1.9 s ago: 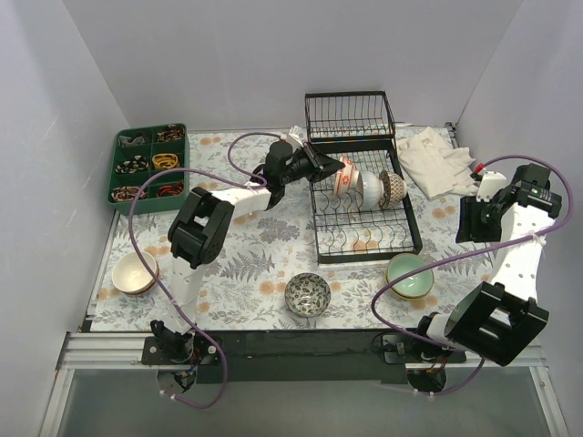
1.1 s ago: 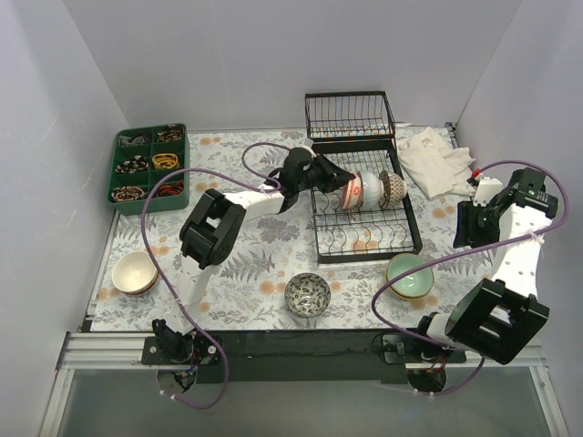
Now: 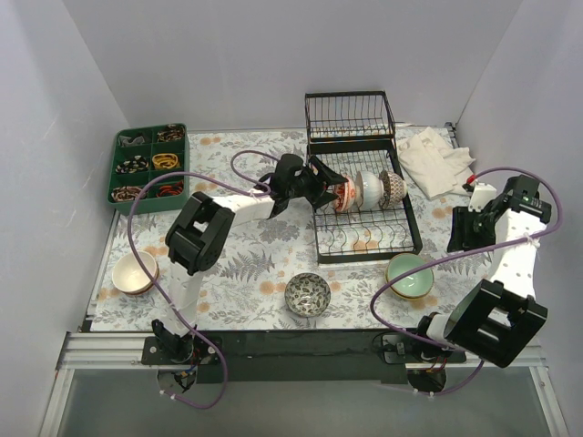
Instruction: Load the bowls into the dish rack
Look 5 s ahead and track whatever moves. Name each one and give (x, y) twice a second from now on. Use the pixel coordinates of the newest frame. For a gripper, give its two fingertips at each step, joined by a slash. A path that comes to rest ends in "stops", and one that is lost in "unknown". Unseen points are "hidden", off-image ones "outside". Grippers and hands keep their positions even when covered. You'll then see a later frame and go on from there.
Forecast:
pink bowl with black floral interior: (307, 294) (307, 294) (307, 294) (307, 294) (308, 292) (316, 253) (328, 186) (331, 164) (329, 167) (328, 181) (326, 190)
robot's left gripper: (336, 196)/(346, 180) (323, 180)/(336, 176) (296, 266)/(294, 287) (307, 307)/(300, 325) (304, 311)/(302, 317) (303, 294)/(303, 297) (332, 183)/(333, 185) (333, 155)/(334, 154) (330, 166)/(331, 165) (328, 173)/(329, 171) (325, 184)/(326, 183)
robot's right gripper: (449, 250)/(465, 250) (445, 247)/(460, 248) (445, 222)/(459, 221) (443, 216)/(457, 214) (446, 209)/(461, 206) (449, 202)/(464, 200) (455, 206)/(471, 206) (459, 221)/(474, 221) (461, 227)/(478, 227) (464, 231)/(480, 231) (463, 233)/(479, 233)

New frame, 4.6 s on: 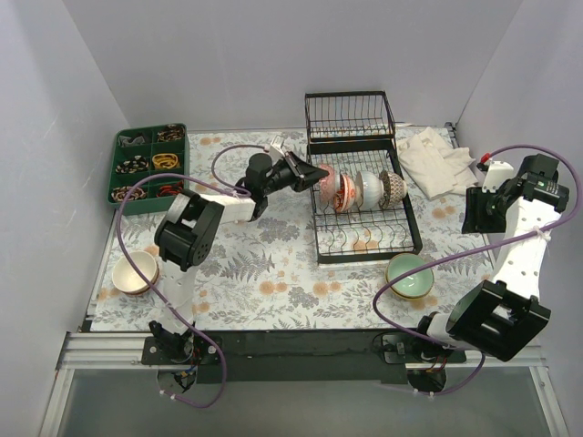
pink bowl with black floral interior: (328, 183) (325, 192) (327, 193) (328, 193) (328, 193) (328, 193) (328, 193) (327, 188) (324, 196) (329, 195) (332, 194)
robot's left gripper: (328, 174)/(328, 172) (325, 185)/(326, 183) (324, 187)/(327, 180) (313, 182)/(317, 172) (316, 176)/(322, 174) (321, 169)/(329, 169) (331, 186)/(336, 186) (330, 188)/(331, 188) (323, 191)/(324, 190) (323, 194)/(324, 191) (318, 196)/(322, 191)
robot's right gripper: (464, 231)/(480, 231) (463, 233)/(479, 233) (460, 237)/(476, 238) (458, 239)/(475, 239) (455, 240)/(471, 240) stops

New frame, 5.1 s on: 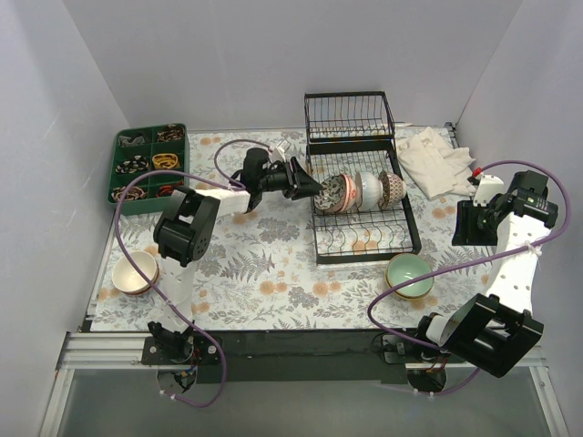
robot's left gripper: (320, 193)/(323, 188) (329, 182)/(333, 188) (339, 199)/(343, 207) (337, 199)/(340, 203) (337, 199)/(339, 201) (333, 190)/(334, 191) (323, 190)/(324, 189) (328, 184)/(328, 182) (325, 187)/(325, 186) (320, 189)/(322, 183) (276, 190)/(286, 191)

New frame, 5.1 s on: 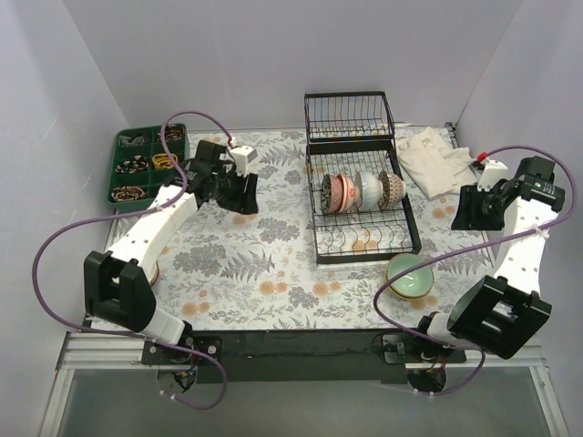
cream bowl: (134, 272) (134, 272) (134, 272) (134, 272) (134, 272) (131, 262) (164, 214) (265, 165) (352, 177) (392, 196) (407, 211)
robot's left gripper: (245, 206)/(257, 210) (169, 258)/(185, 261) (141, 249)/(156, 250) (149, 271)/(162, 271) (154, 272)/(161, 272) (154, 273)/(158, 273) (136, 205)/(140, 205) (283, 165)/(285, 166) (353, 175)/(354, 175) (390, 196)/(391, 196) (408, 212)/(409, 212)
robot's right gripper: (453, 227)/(469, 227) (443, 196)/(457, 196) (438, 179)/(451, 179) (439, 177)/(452, 177) (439, 177)/(452, 177) (439, 177)/(451, 178) (440, 179)/(454, 180) (471, 186)/(491, 188) (483, 208)/(505, 211) (478, 222)/(499, 226) (473, 229)/(494, 233)

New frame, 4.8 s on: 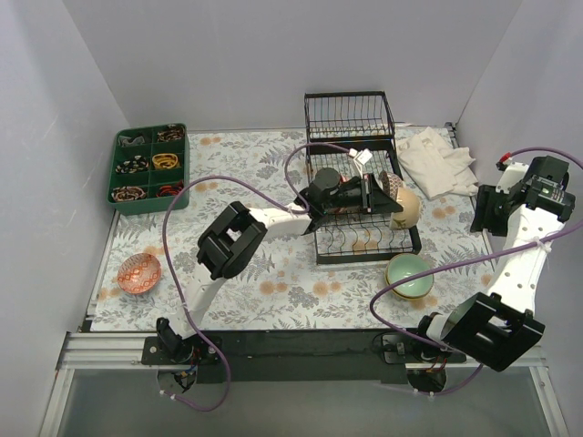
cream bowl: (404, 208) (412, 217) (407, 222) (406, 229) (405, 229) (402, 226) stops
blue zigzag bowl with orange interior: (138, 273) (138, 273) (138, 273) (138, 273) (138, 273) (138, 273) hidden hidden (138, 273) (139, 271) (139, 241)
robot's left gripper: (403, 208)/(404, 208) (411, 215)/(412, 214) (405, 219)/(406, 218) (402, 227)/(403, 226) (400, 226)/(401, 225) (395, 230)/(397, 227) (370, 229)/(374, 228) (282, 205)/(291, 215) (155, 264)/(173, 268) (153, 281)/(169, 284) (159, 256)/(161, 256)
robot's right gripper: (473, 229)/(494, 233) (473, 229)/(493, 233) (469, 236)/(489, 239) (465, 241)/(484, 244) (463, 241)/(483, 245) (462, 243)/(481, 246) (461, 241)/(480, 245) (458, 221)/(476, 224) (456, 196)/(472, 200) (451, 193)/(466, 198) (452, 192)/(467, 197)

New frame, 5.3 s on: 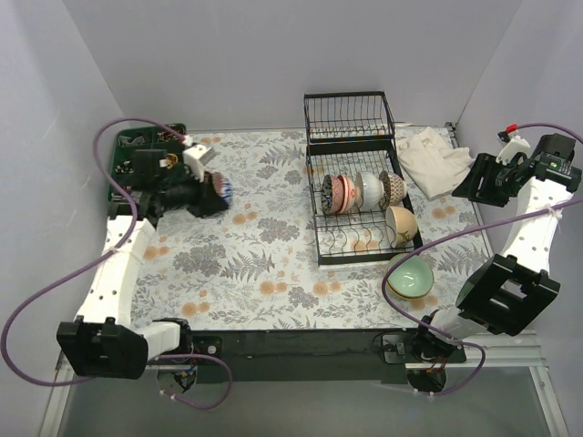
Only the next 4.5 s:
blue zigzag bowl with orange interior: (215, 193) (305, 209) (371, 220) (382, 224) (382, 227) stops
robot's left gripper: (226, 204)/(227, 205) (331, 210)/(332, 211) (375, 218)/(376, 218) (384, 224)/(385, 224) (384, 218)/(385, 218) (379, 222)/(384, 218) (364, 214)/(375, 210) (360, 215)/(365, 228) (389, 251)/(384, 269) (403, 281)/(395, 299)
robot's right gripper: (454, 193)/(470, 198) (460, 199)/(478, 204) (463, 211)/(482, 215) (460, 221)/(479, 225) (458, 225)/(477, 229) (457, 227)/(476, 231) (457, 229)/(476, 232) (482, 203)/(502, 208) (477, 192)/(491, 199) (465, 214)/(478, 219)

